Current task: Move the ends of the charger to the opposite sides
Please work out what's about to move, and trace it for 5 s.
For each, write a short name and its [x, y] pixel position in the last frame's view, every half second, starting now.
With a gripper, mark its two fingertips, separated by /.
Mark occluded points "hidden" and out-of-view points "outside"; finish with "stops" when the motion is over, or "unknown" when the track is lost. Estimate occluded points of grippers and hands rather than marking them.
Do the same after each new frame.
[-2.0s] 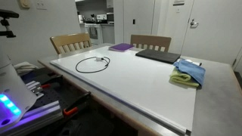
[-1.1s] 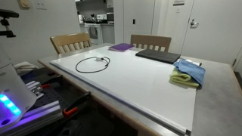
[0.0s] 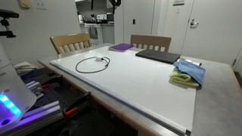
gripper: [113, 14]/[94, 10] [109, 19]/[93, 15] [109, 19]/[92, 15] [111, 19]/[95, 16] [110, 21]/[97, 21] [106, 26]/[95, 27] [104, 30]/[94, 31] [99, 34]/[90, 35] [98, 39]/[90, 41] [98, 45]/[90, 47] [99, 47]/[92, 50]

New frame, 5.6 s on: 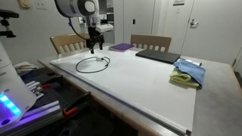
white charger with black cable: [95, 64] [95, 64] [95, 64] [95, 64] [95, 64] [95, 64] [95, 63] [96, 63] [97, 63] [99, 63] [100, 64]
gripper: [101, 50]/[93, 53] [100, 53]/[92, 57] [102, 53]/[94, 57] [103, 55]/[95, 59] [104, 56]/[96, 59] [103, 58]/[98, 60] [103, 57]/[99, 59] [109, 54]/[105, 56] [118, 53]/[113, 56] [117, 53]/[112, 55] [121, 54]/[114, 56]

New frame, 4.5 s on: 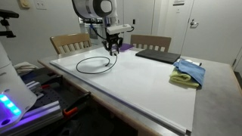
white charger with black cable: [99, 63] [100, 64] [102, 64] [104, 65] [104, 68] [105, 71] [105, 71] [106, 73] [106, 74] [108, 74] [109, 75]
gripper: [117, 53]/[112, 55] [120, 54]/[114, 56] [131, 57]/[123, 59] [132, 59]/[124, 60] [134, 65]/[127, 65] [134, 77]/[129, 76] [134, 78]/[128, 76] [134, 83]/[131, 80] [130, 88]/[130, 85] [134, 87]/[135, 84] [137, 85]/[137, 81]

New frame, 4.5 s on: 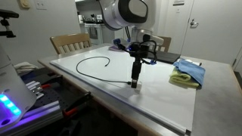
gripper: [134, 87]/[135, 84] [137, 85]/[137, 81] [140, 74]/[135, 72] [137, 61]/[127, 60] [134, 62]/[120, 61] [129, 60]/[113, 59] [118, 57]/[105, 55] [114, 55]/[101, 53] [113, 59]/[101, 58] [113, 63]/[100, 63] [114, 66]/[101, 66]

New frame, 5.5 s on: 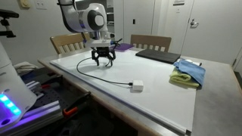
white charger with black cable: [109, 75] [109, 75] [109, 75] [109, 75] [108, 74] [108, 74] [107, 74] [107, 73] [107, 73] [106, 72] [105, 71]
gripper: [111, 65]/[99, 65] [110, 65]/[99, 65] [110, 65]/[105, 64] [108, 64]/[108, 64] [106, 62]/[105, 62] [106, 60]/[105, 60] [104, 54]/[103, 54] [104, 54]/[103, 54] [103, 52]/[102, 53] [101, 48]/[101, 48] [101, 48]/[100, 48]

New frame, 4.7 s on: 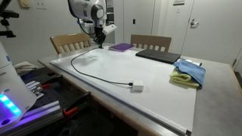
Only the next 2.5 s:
gripper: [101, 48]/[100, 48] [101, 48]/[100, 48] [98, 47]/[98, 47] [93, 45]/[93, 46] [92, 46]/[92, 46] [87, 45]/[87, 45]

